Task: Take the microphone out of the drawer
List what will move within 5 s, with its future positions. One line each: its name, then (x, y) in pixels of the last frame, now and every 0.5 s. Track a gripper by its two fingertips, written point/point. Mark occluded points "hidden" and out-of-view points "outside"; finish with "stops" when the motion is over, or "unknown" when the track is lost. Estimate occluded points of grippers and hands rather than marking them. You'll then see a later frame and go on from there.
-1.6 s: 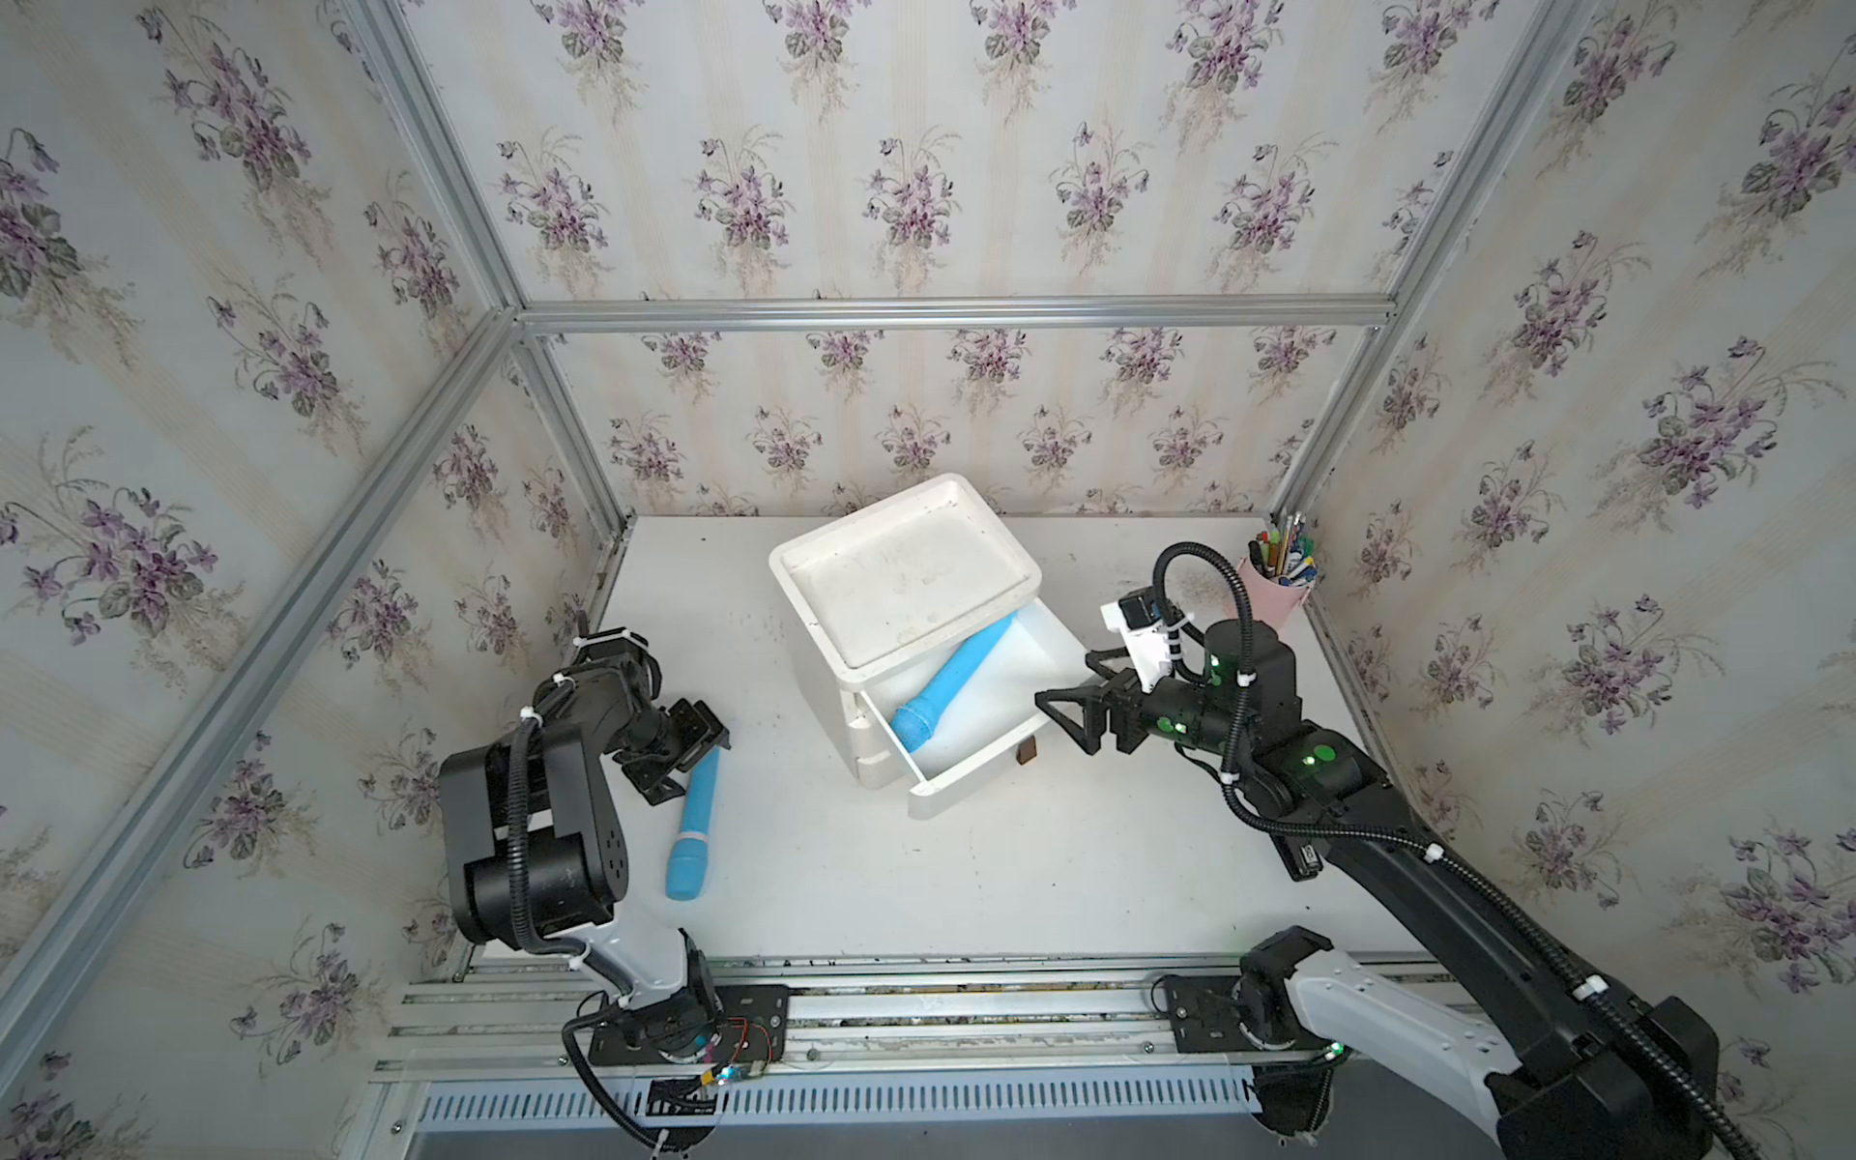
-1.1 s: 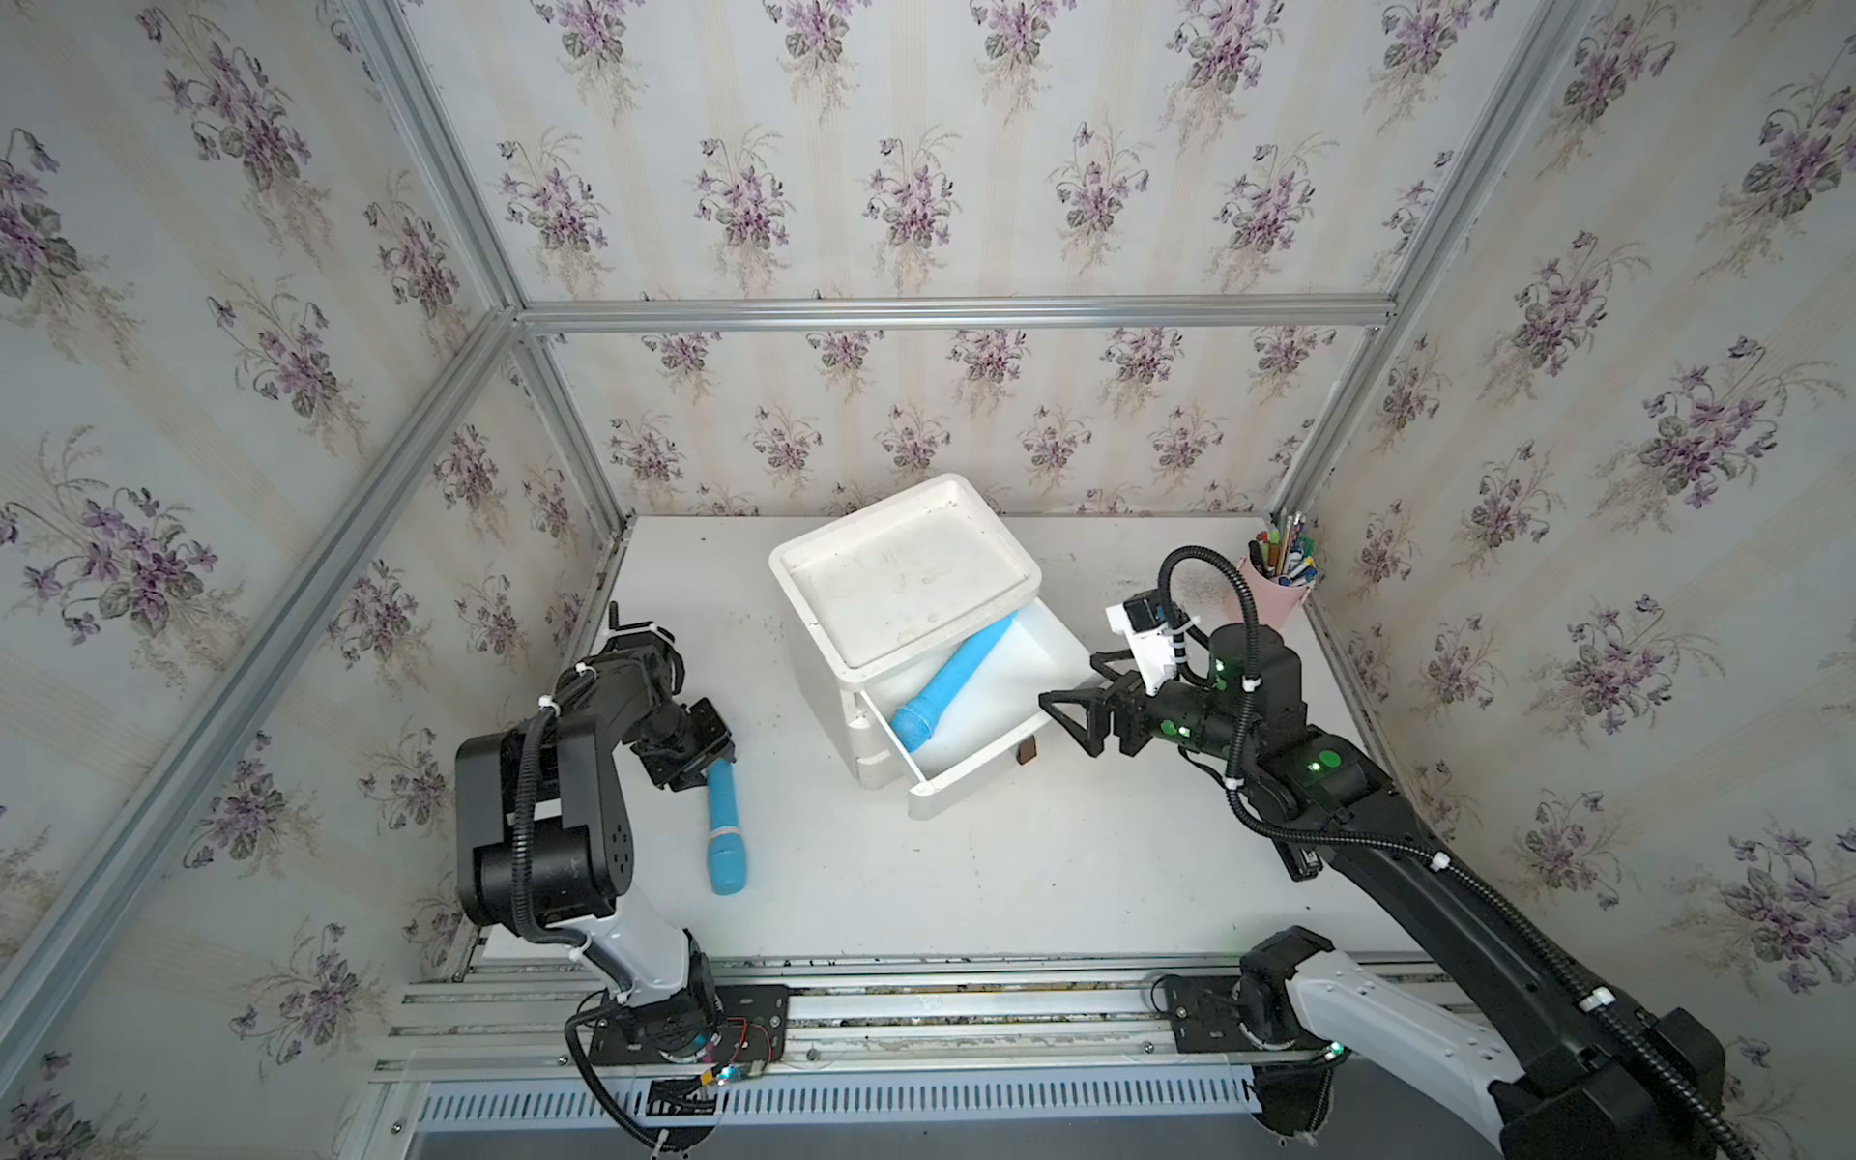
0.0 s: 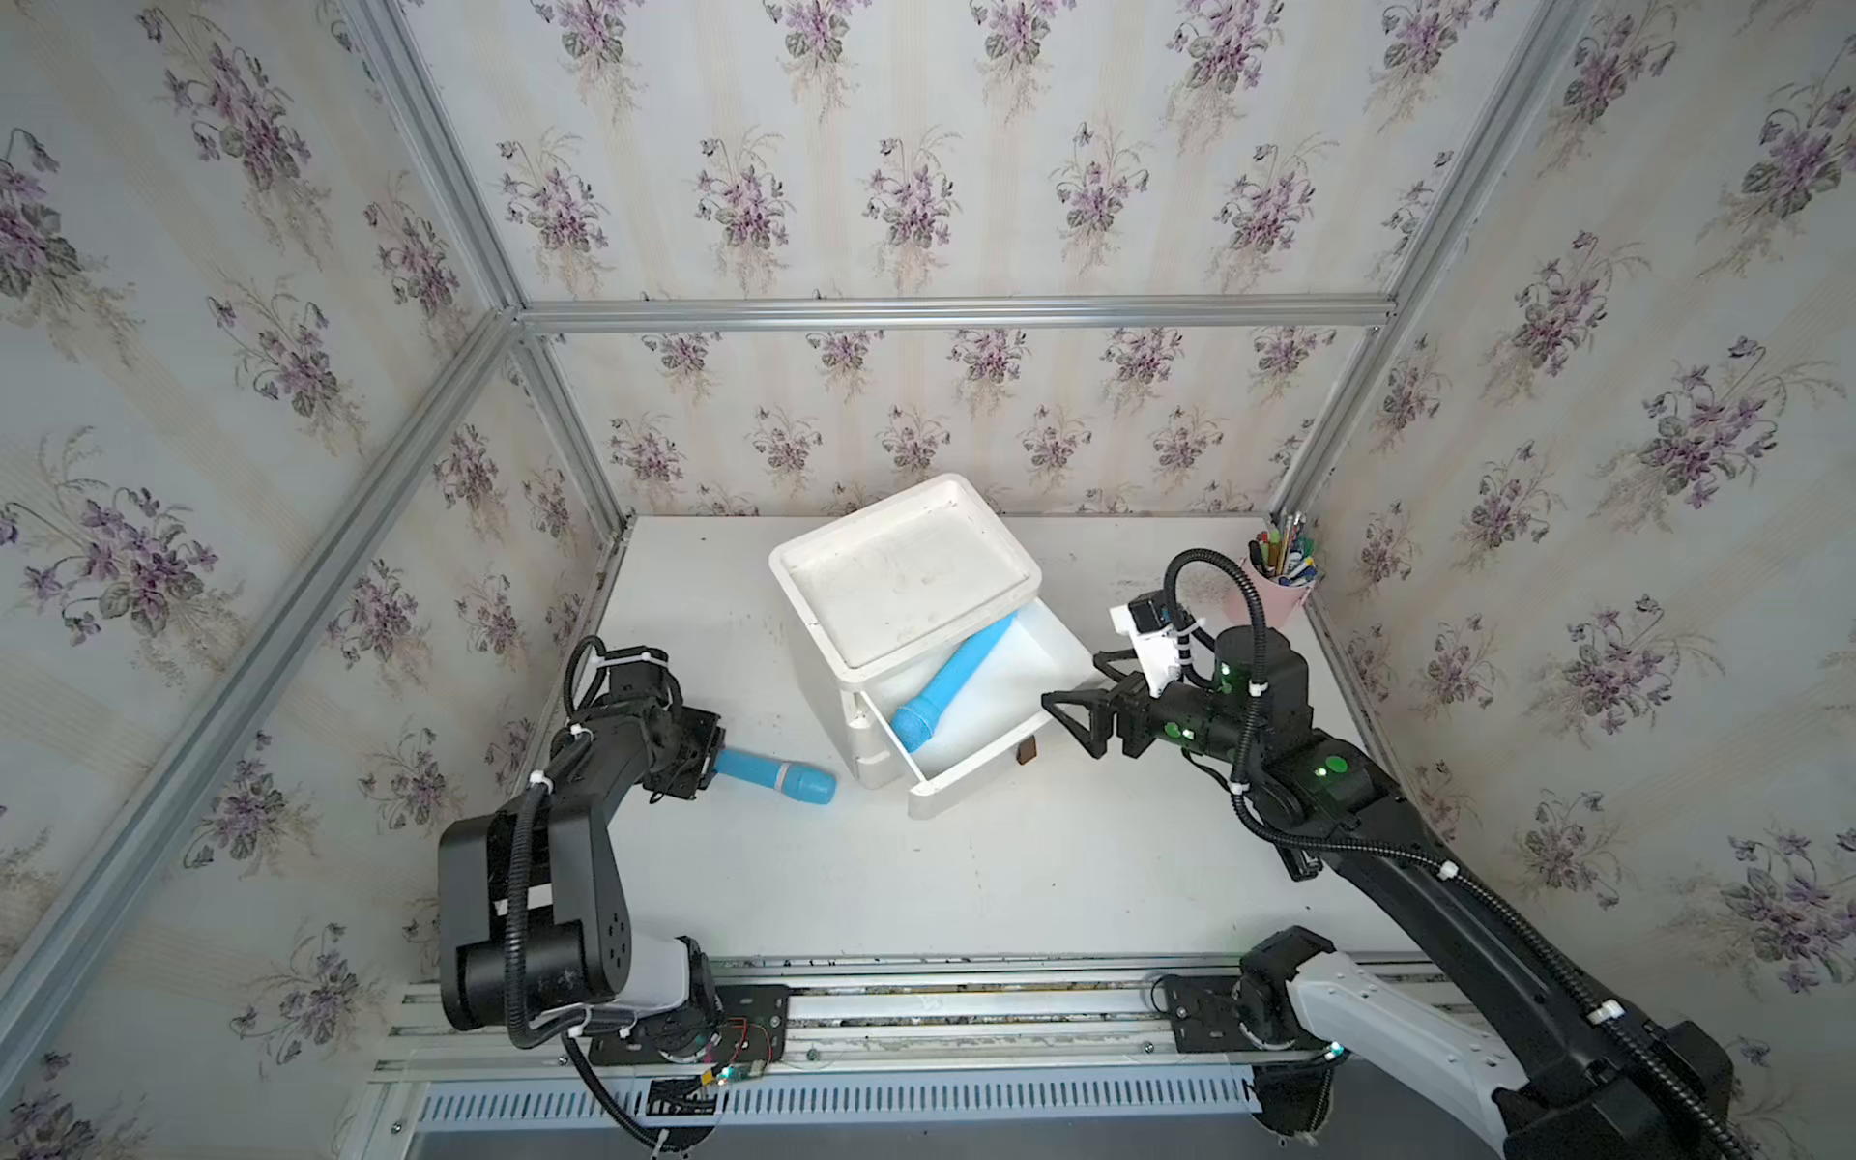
left gripper: (722, 739)/(708, 783) (751, 734)/(725, 799) (780, 728)/(742, 815) (783, 713)/(739, 795) (803, 719)/(757, 795) (789, 677)/(752, 744) (770, 576)/(780, 614) (861, 586)/(859, 634) (990, 654)/(964, 699) (1013, 684)/(978, 729) (1007, 685)/(969, 725)
right gripper: (1041, 699)/(1093, 655) (1038, 697)/(1090, 655) (1035, 696)/(1087, 655) (1035, 696)/(1087, 652) (1035, 696)/(1087, 655) (1039, 695)/(1089, 653) (1047, 679)/(1100, 642) (1068, 666)/(1122, 640) (1097, 669)/(1143, 664) (1097, 682)/(1143, 679) (1096, 684)/(1143, 681)

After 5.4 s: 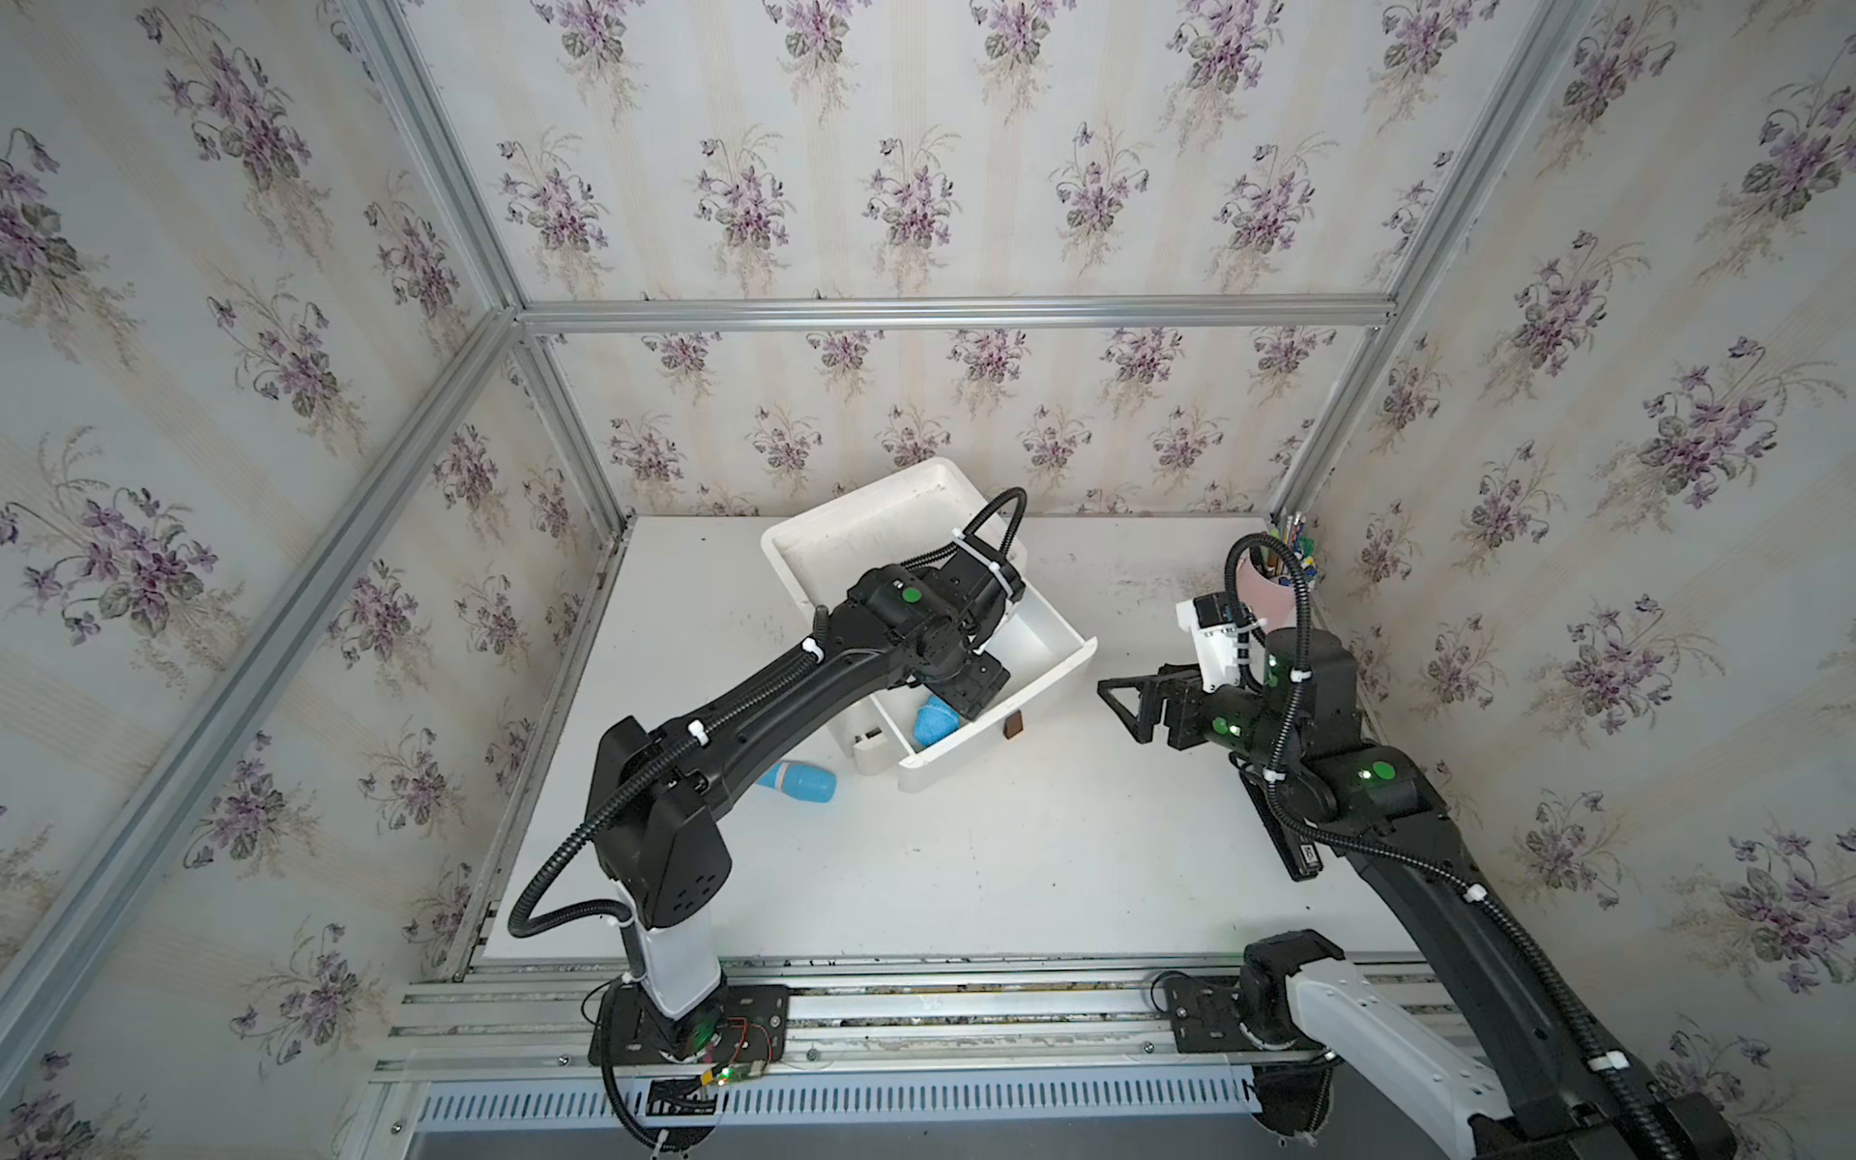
plain blue microphone: (963, 676) (966, 673) (957, 658) (969, 632) (959, 649) (971, 721) (984, 796) (942, 847) (893, 791) (765, 695) (737, 737)
left gripper: (1001, 679)/(963, 713) (998, 673)/(960, 705) (986, 673)/(951, 681) (989, 647)/(951, 658) (971, 666)/(932, 679) (972, 737)/(927, 758) (979, 819)/(930, 841) (945, 867)/(896, 884) (891, 824)/(840, 847) (794, 732)/(750, 733) (770, 746)/(730, 769)
right gripper: (1096, 684)/(1143, 681) (1093, 684)/(1148, 664) (1090, 681)/(1146, 658) (1087, 681)/(1143, 655) (1092, 673)/(1147, 648) (1099, 646)/(1157, 631) stops

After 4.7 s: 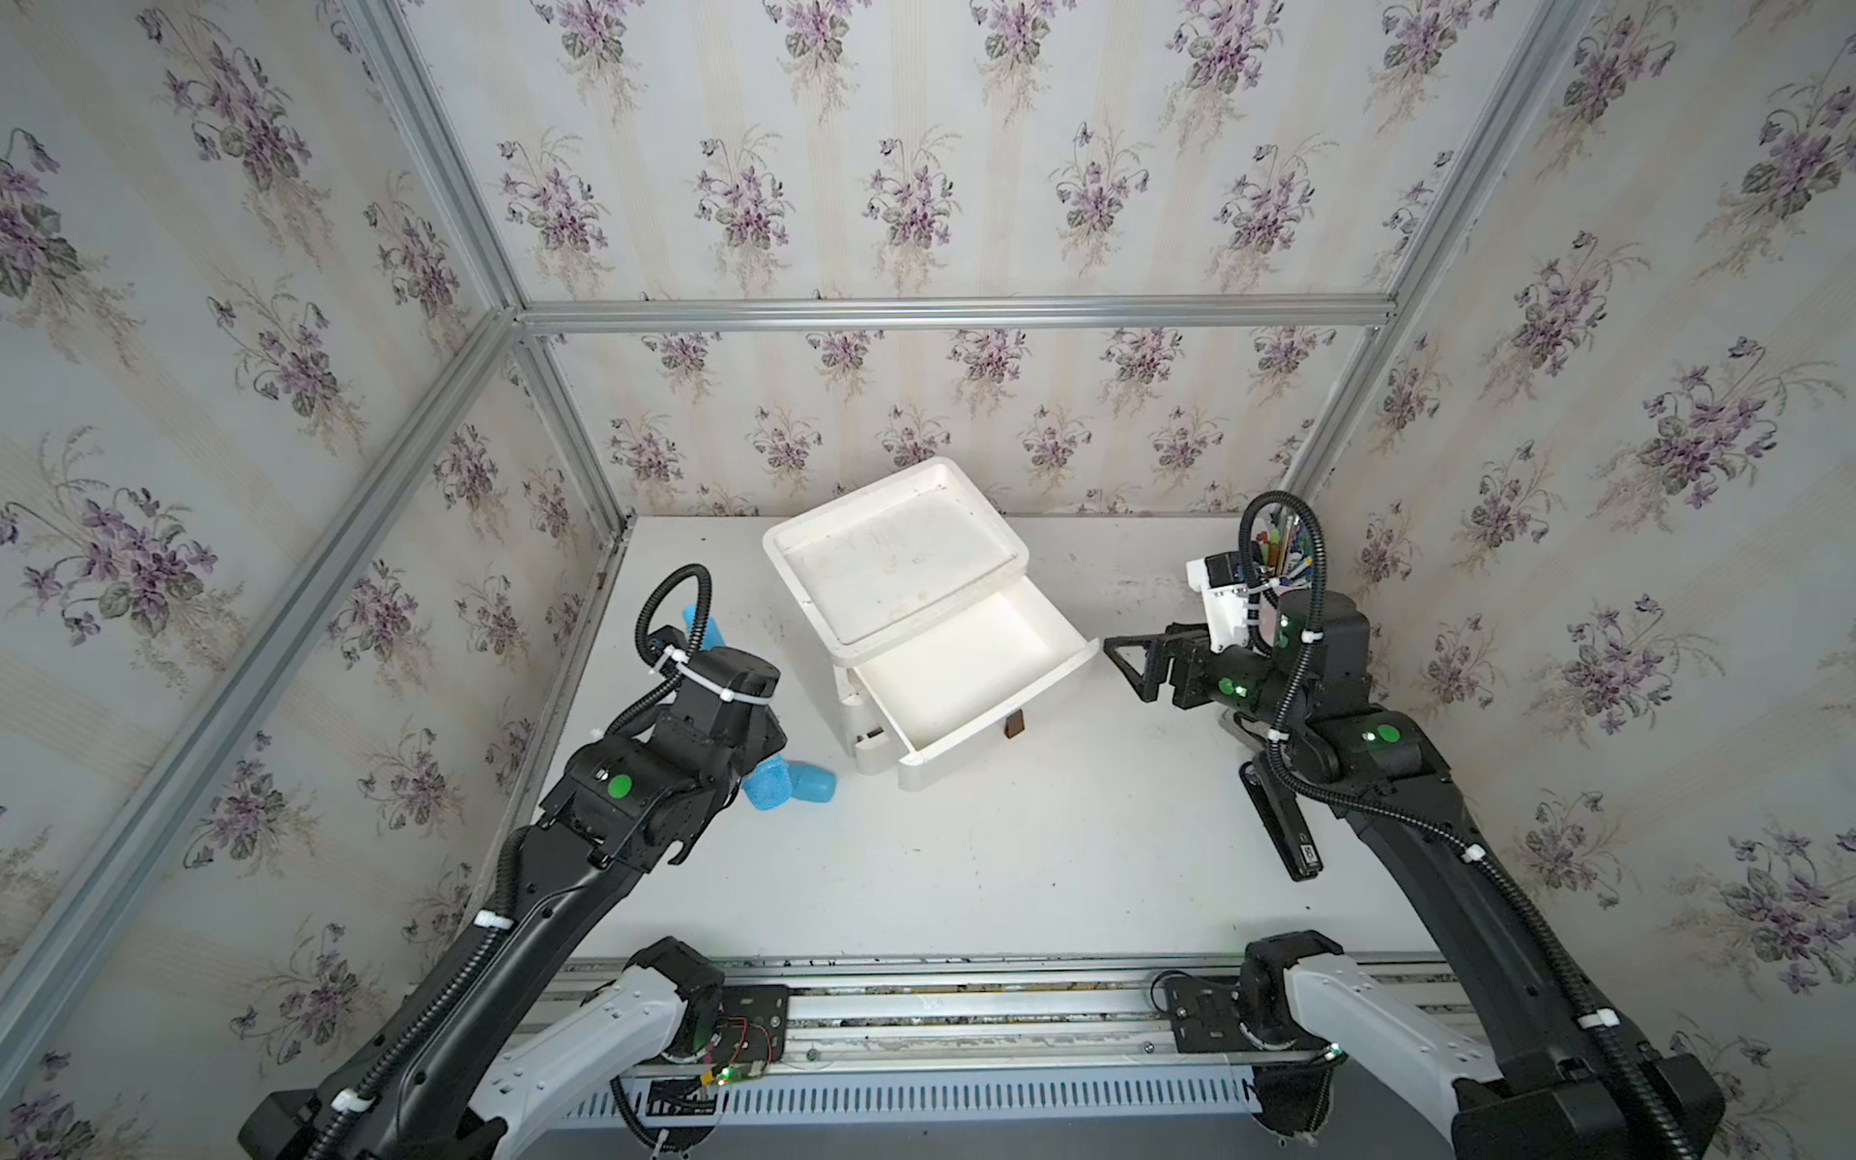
plain blue microphone: (737, 710) (737, 755) (737, 800) stops
white drawer cabinet: (896, 609) (896, 609) (896, 609) (896, 609) (896, 609) (896, 609) (903, 607) (916, 603) (929, 599) stops
white drawer with brown tab: (963, 670) (963, 670) (963, 670) (963, 670) (963, 670) (963, 670) (968, 668) (977, 664) (986, 656) stops
white drawer with brown tab: (902, 626) (902, 626) (902, 626) (902, 626) (902, 626) (902, 626) (908, 625) (919, 623) (932, 620) stops
left gripper: (774, 725)/(728, 739) (768, 761)/(732, 788) (761, 796)/(736, 837) (765, 802)/(741, 847) (779, 773)/(747, 831) (807, 677)/(767, 735) (839, 605)/(820, 649) (879, 565)/(890, 609) (891, 563)/(902, 606) stops
right gripper: (1102, 641)/(1163, 629) (1102, 644)/(1163, 631) (1102, 646)/(1163, 632) (1102, 647)/(1163, 632) (1100, 652)/(1159, 636) (1093, 681)/(1151, 662) (1076, 708)/(1134, 686) (1050, 719)/(1108, 693) (1044, 703)/(1102, 680) stops

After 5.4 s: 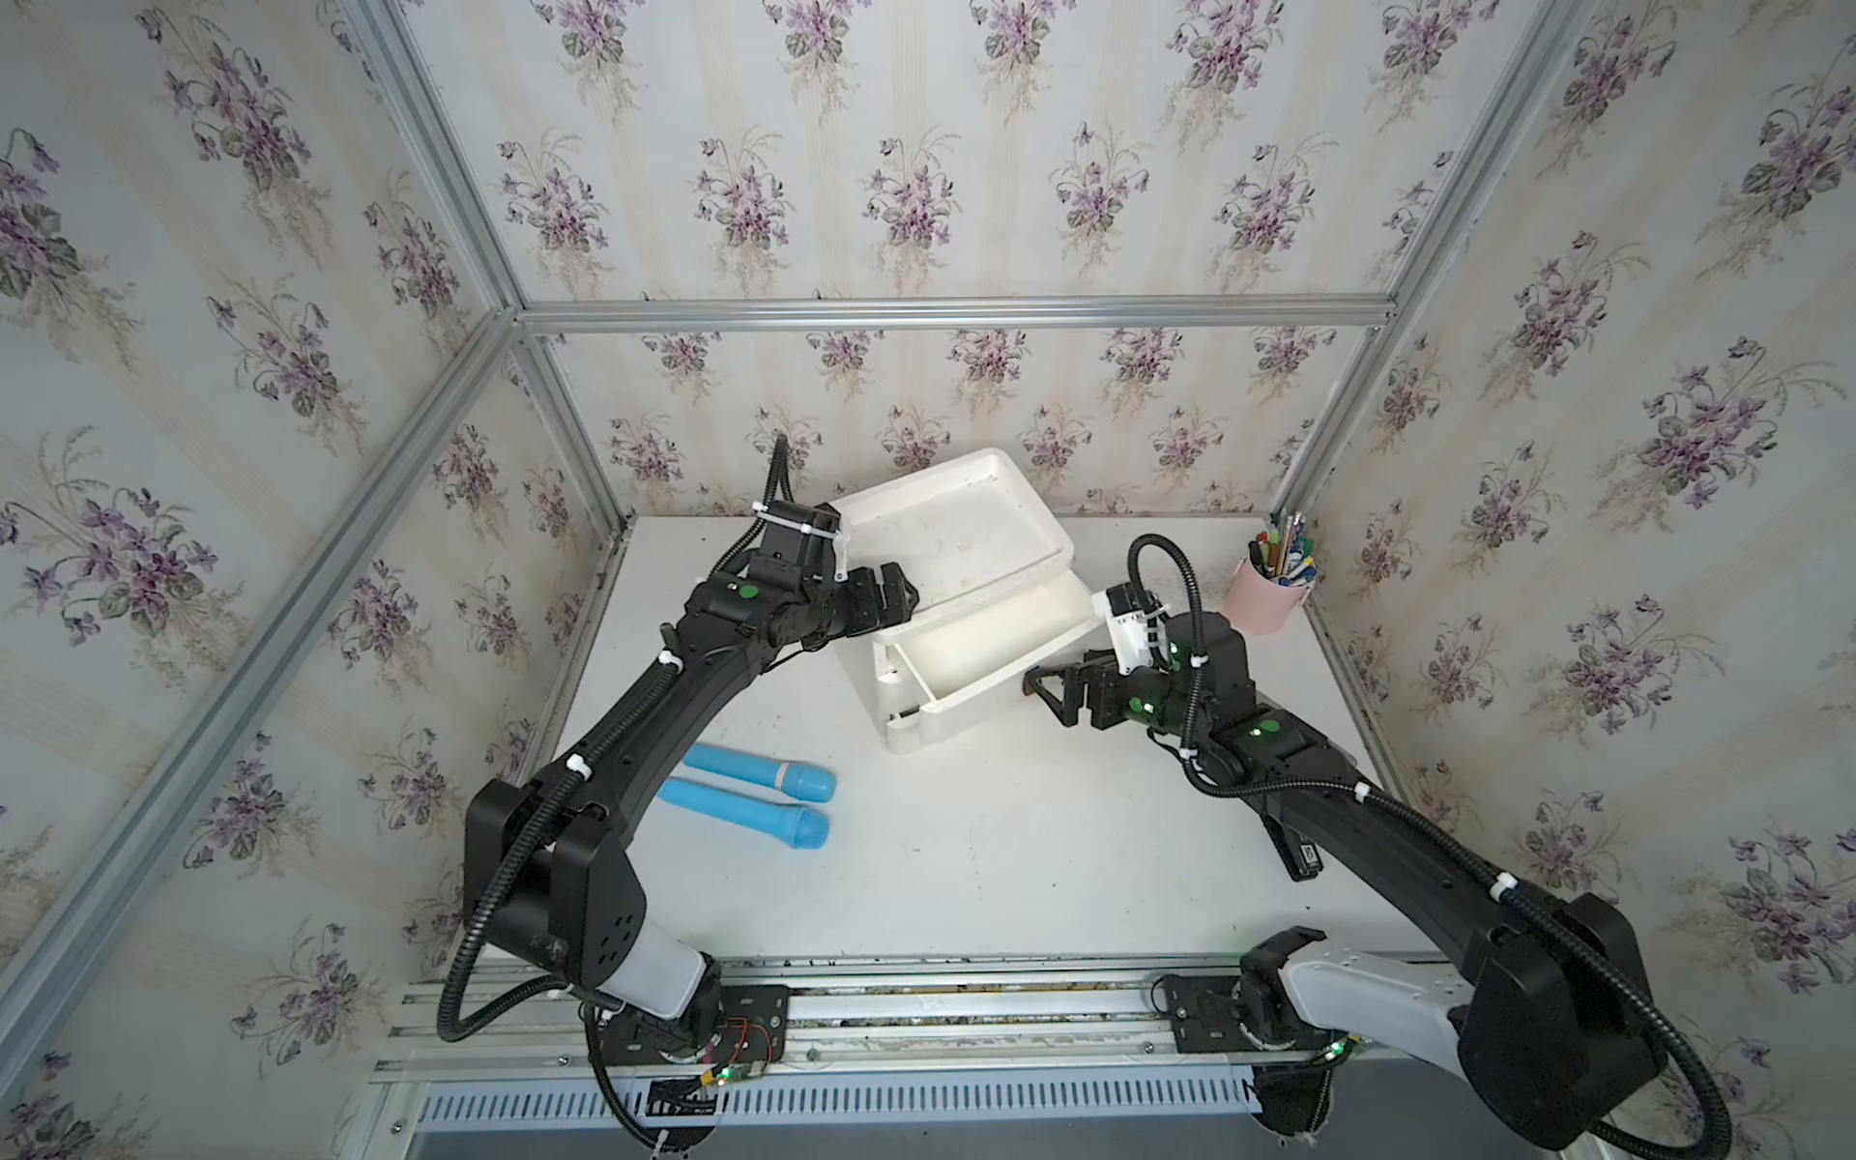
white drawer with brown tab: (983, 632) (957, 594) (945, 574) stops
right gripper: (1027, 676)/(1082, 655) (988, 647)/(1041, 631) (974, 649)/(1026, 636) (990, 660)/(1038, 646) (994, 660)/(1030, 651) (987, 659)/(1005, 657) (980, 663)/(993, 658) (979, 666)/(990, 660) (980, 668)/(991, 662) (992, 674)/(1002, 668) (1002, 686)/(1013, 677)

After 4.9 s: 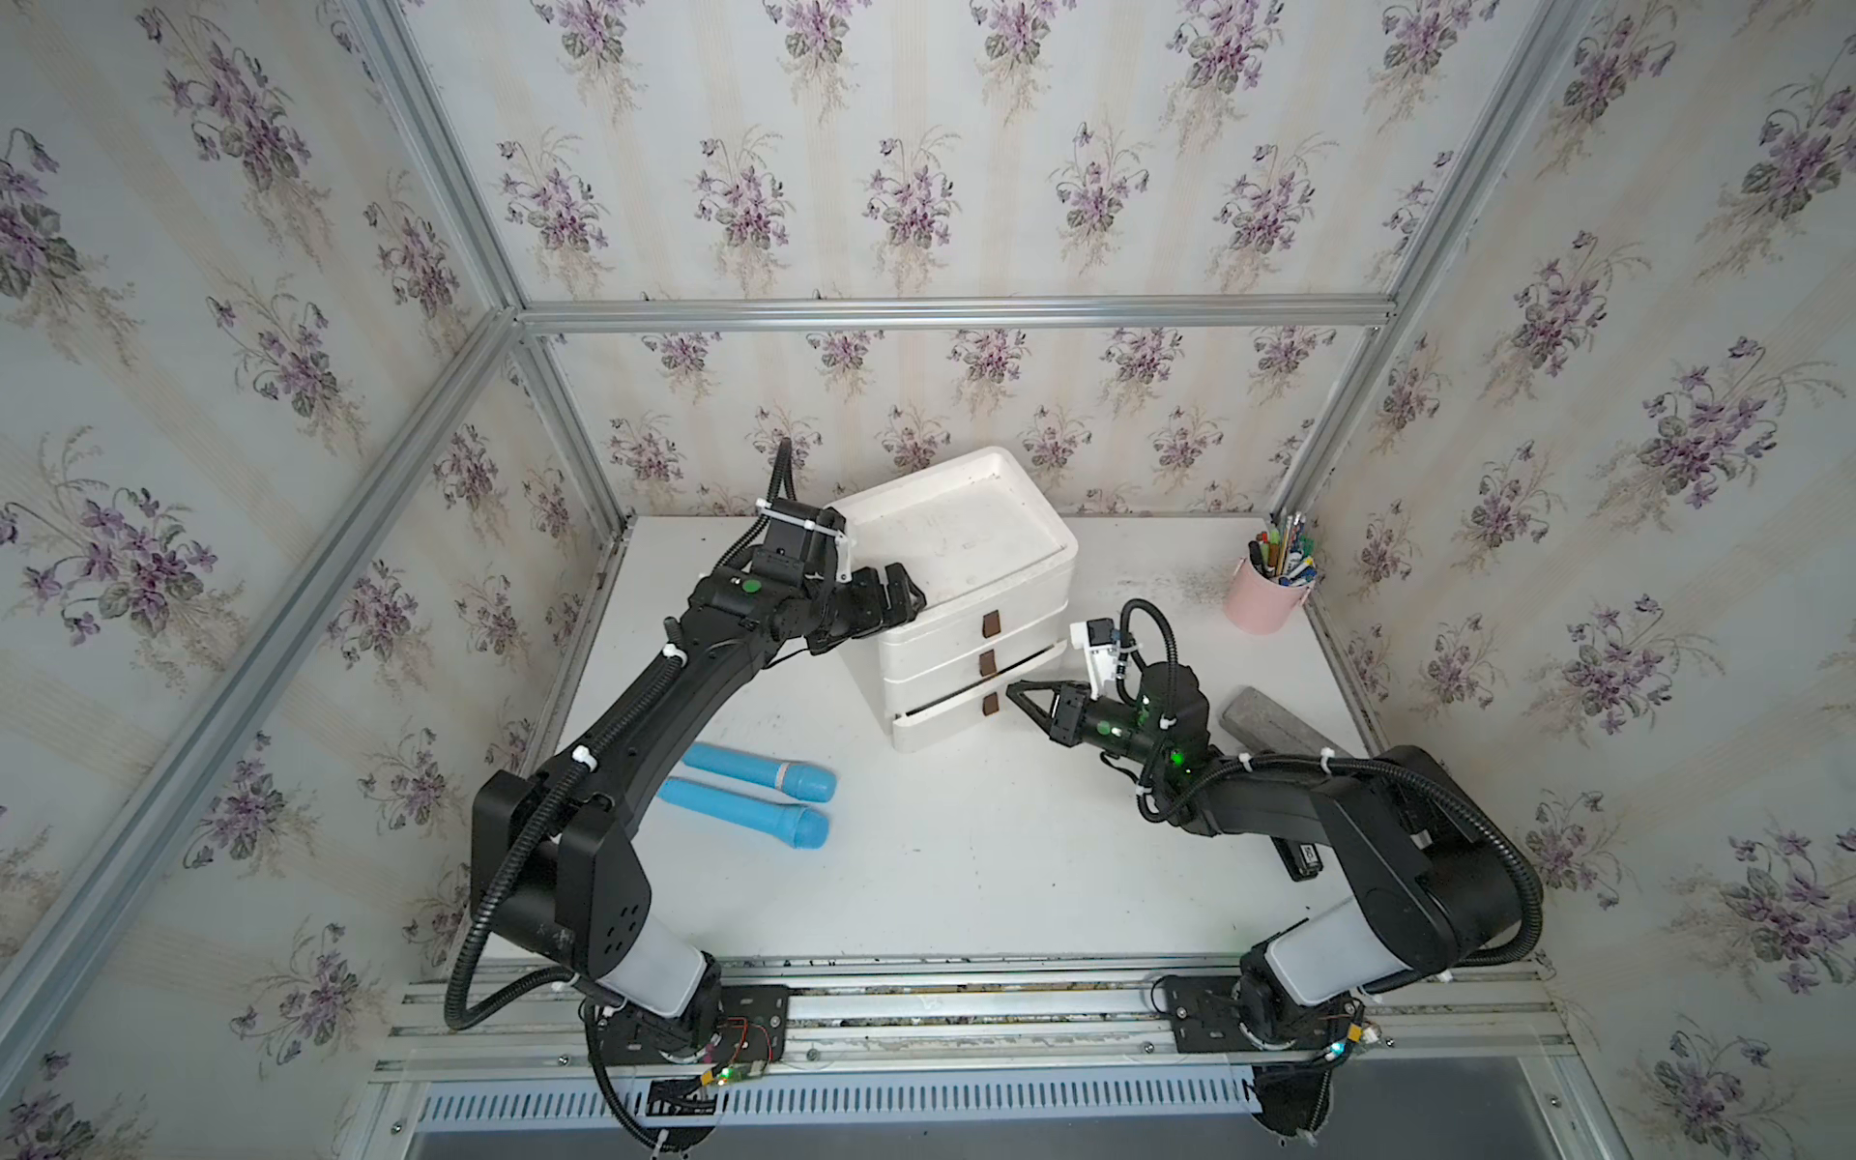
right gripper: (1006, 690)/(1018, 681) (983, 670)/(995, 661) stops

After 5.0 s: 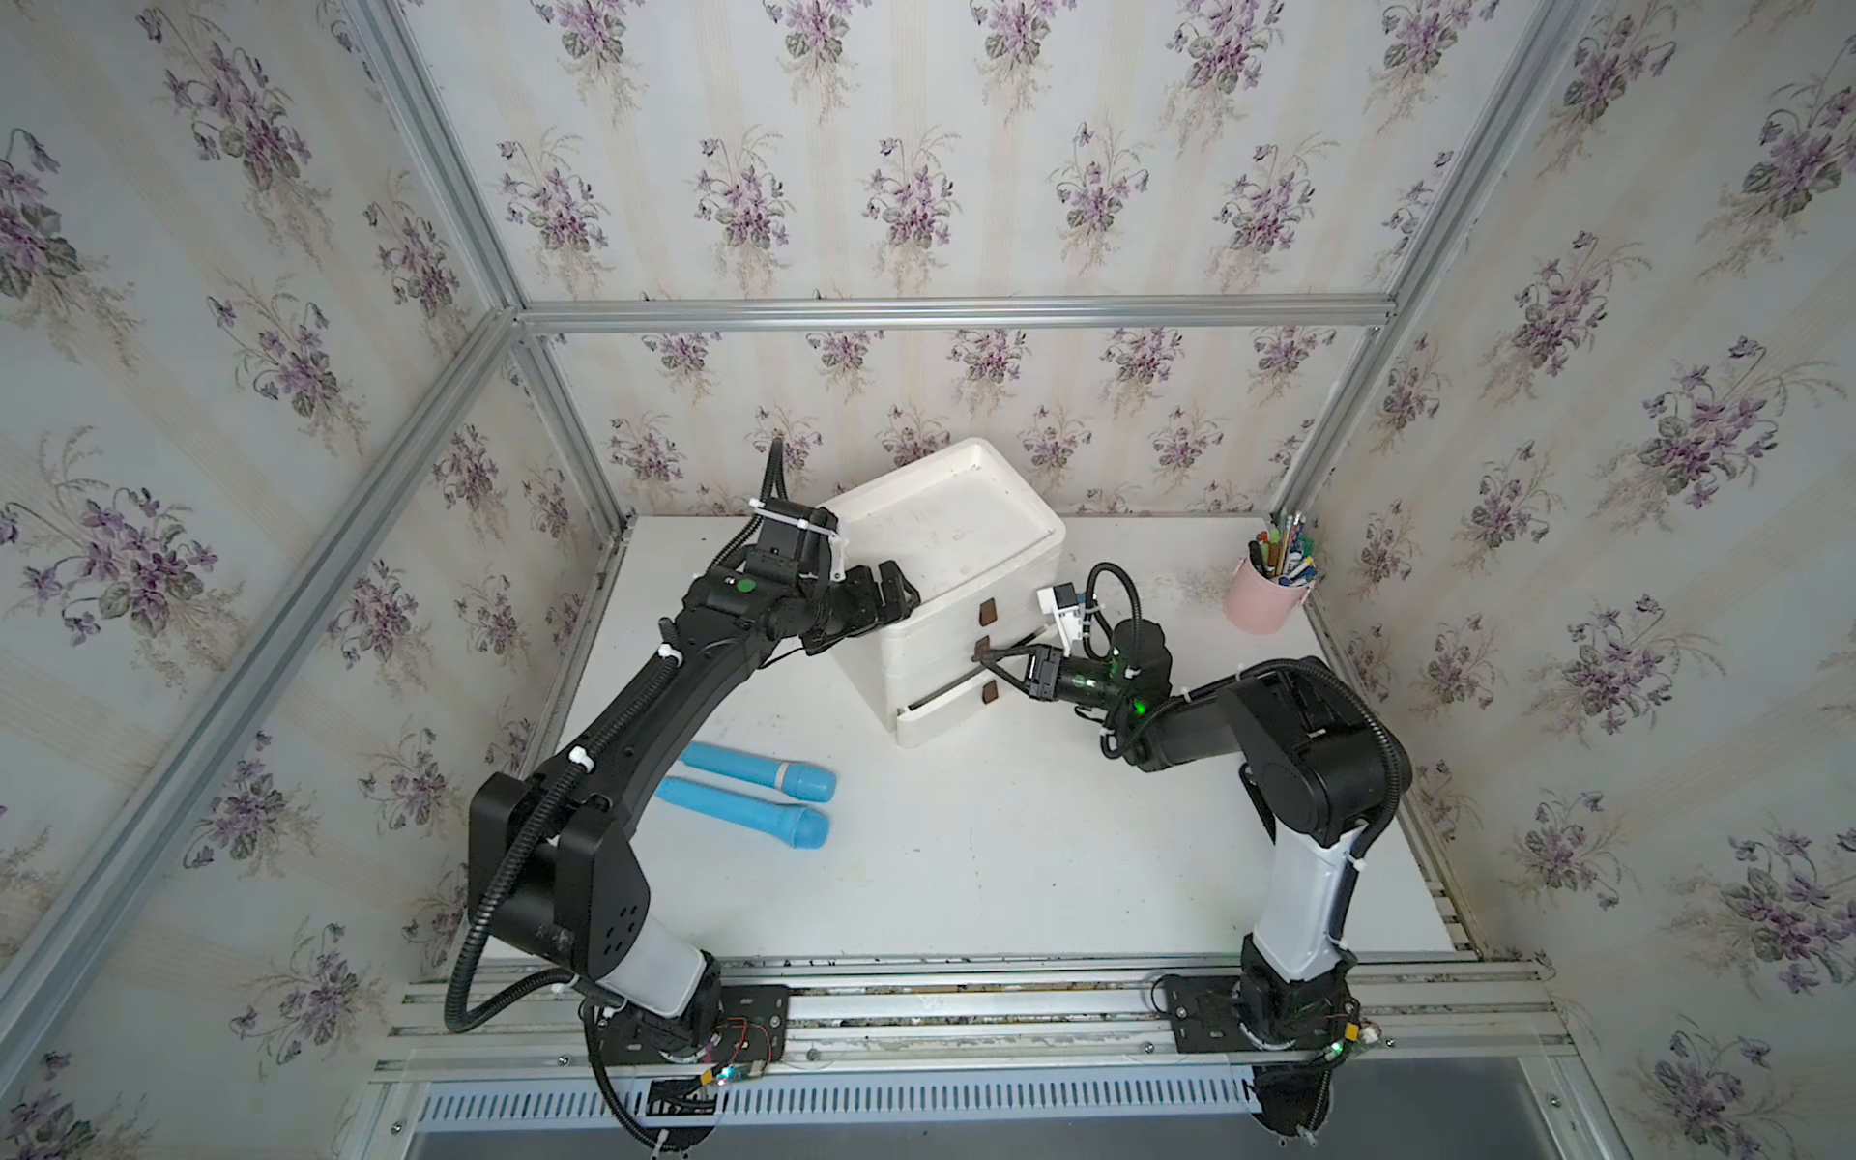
white drawer with brown tab: (940, 606) (940, 606) (939, 606) (938, 606) (937, 606) (937, 606) (954, 629) (983, 673) (995, 689) stops
blue microphone with pale band: hidden hidden hidden hidden hidden hidden (971, 635) (998, 670) (1008, 686) stops
left gripper: (905, 568)/(916, 612) (905, 568)/(916, 612) (903, 569)/(913, 613) (901, 570)/(910, 614) (899, 571)/(908, 615) (899, 571)/(908, 615) (899, 571)/(908, 615) (890, 568)/(899, 615) (883, 558)/(890, 606) (880, 551)/(885, 601) (942, 597)/(931, 644)
right gripper: (977, 658)/(986, 652) (992, 684)/(1001, 679) (987, 673)/(995, 666) (982, 662)/(990, 654) (978, 653)/(986, 644) (980, 655)/(989, 647) (998, 673)/(1006, 667) (1024, 719)/(1032, 710) (1033, 737)/(1043, 727) (1043, 751)/(1055, 740) (1064, 713)/(1087, 705)

